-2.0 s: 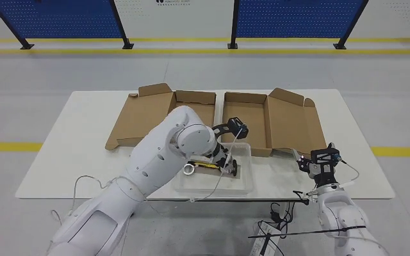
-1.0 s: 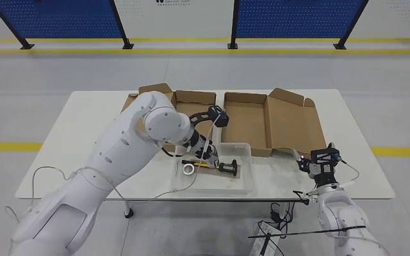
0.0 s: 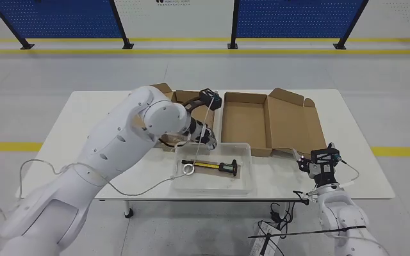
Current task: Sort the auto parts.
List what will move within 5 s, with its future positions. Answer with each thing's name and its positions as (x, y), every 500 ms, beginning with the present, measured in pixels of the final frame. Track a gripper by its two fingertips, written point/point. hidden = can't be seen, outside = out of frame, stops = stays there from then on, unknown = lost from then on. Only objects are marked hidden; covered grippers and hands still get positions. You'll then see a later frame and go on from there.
small dark bottle with white cap: (210, 140) (206, 121) (206, 121) (206, 122) (205, 124) (205, 126) (204, 128) (203, 130) stops
robot's left gripper: (204, 133)/(213, 143) (201, 117)/(212, 124) (199, 112)/(211, 118) (203, 117)/(216, 122) (203, 118)/(216, 122) (201, 114)/(214, 118) (200, 120)/(213, 122) (200, 125)/(212, 127) (200, 128)/(212, 129) (199, 129)/(212, 131) (190, 126)/(221, 131)

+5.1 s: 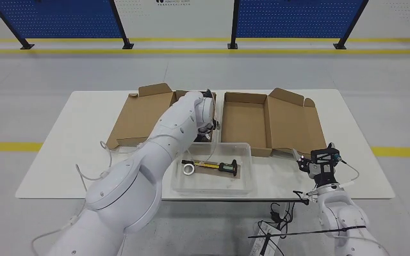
robot's left gripper: (190, 124)/(222, 129) (195, 109)/(227, 115) (191, 89)/(226, 93) (160, 92)/(199, 94) (112, 100)/(156, 96) (84, 116)/(128, 105) stops
robot's right gripper: (288, 151)/(329, 145) (288, 151)/(329, 145) (288, 151)/(329, 145) (288, 151)/(329, 145) (288, 151)/(329, 145) (288, 151)/(329, 145) (285, 147)/(325, 141) (260, 148)/(295, 136) (250, 153)/(285, 139) (223, 160)/(256, 143) (208, 165)/(241, 149)

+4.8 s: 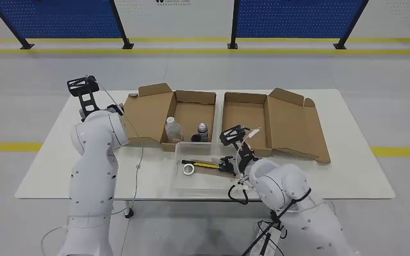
robot's right gripper: (210, 163)/(243, 146) (206, 167)/(238, 152) (199, 165)/(232, 153) (195, 165)/(228, 154) (195, 165)/(228, 154) (190, 167)/(223, 154) (194, 166)/(226, 152) (191, 171)/(219, 159) (193, 170)/(210, 162) (190, 172)/(204, 165) (189, 171)/(203, 164)

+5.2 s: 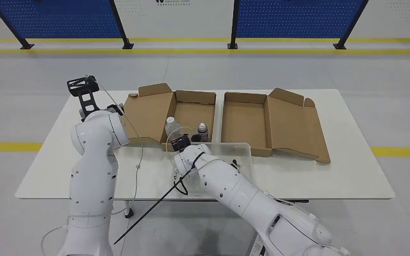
white tape ring: hidden hidden hidden hidden hidden hidden hidden hidden (187, 152) (198, 142) (228, 123)
robot's right gripper: (188, 171)/(203, 164) (189, 175)/(204, 167) (193, 179)/(211, 169) (194, 180)/(208, 172) (194, 178)/(205, 172) (198, 176)/(198, 175) (195, 170)/(196, 169) (198, 160)/(198, 160) (187, 155)/(187, 155) (189, 150)/(189, 150) (222, 125)/(222, 125)

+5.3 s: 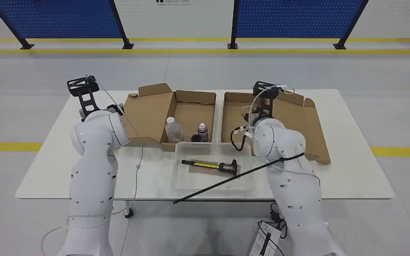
white tape ring: (246, 111) hidden hidden hidden hidden hidden hidden hidden (262, 146) stops
robot's right gripper: (251, 114)/(252, 114) (262, 119)/(262, 119) (263, 136)/(264, 136) (264, 143)/(264, 142) (262, 144)/(265, 144) (260, 143)/(265, 142) (250, 127)/(259, 126) (223, 156)/(237, 147) (222, 172)/(236, 160) (217, 176)/(235, 160) (215, 177)/(233, 160)

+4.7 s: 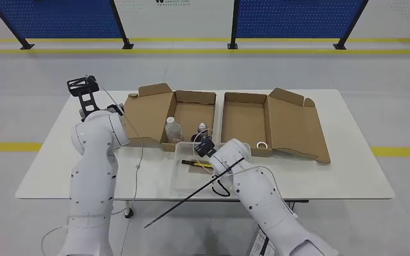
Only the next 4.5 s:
black and yellow caliper: (211, 166) (211, 166) (211, 166) (208, 169) (205, 171) (204, 172) (203, 171) (202, 171) (201, 171) (199, 175)
clear plastic bin: (213, 168) (213, 168) (213, 168) (209, 170) (206, 171) (204, 173) (202, 172) (201, 172) stops
robot's right gripper: (215, 177)/(234, 160) (214, 178)/(232, 160) (213, 177)/(229, 162) (207, 183)/(220, 170) (213, 182)/(227, 166) (209, 185)/(220, 173) (213, 183)/(223, 170) (213, 183)/(220, 174) (211, 182)/(215, 178) (210, 179)/(210, 178)

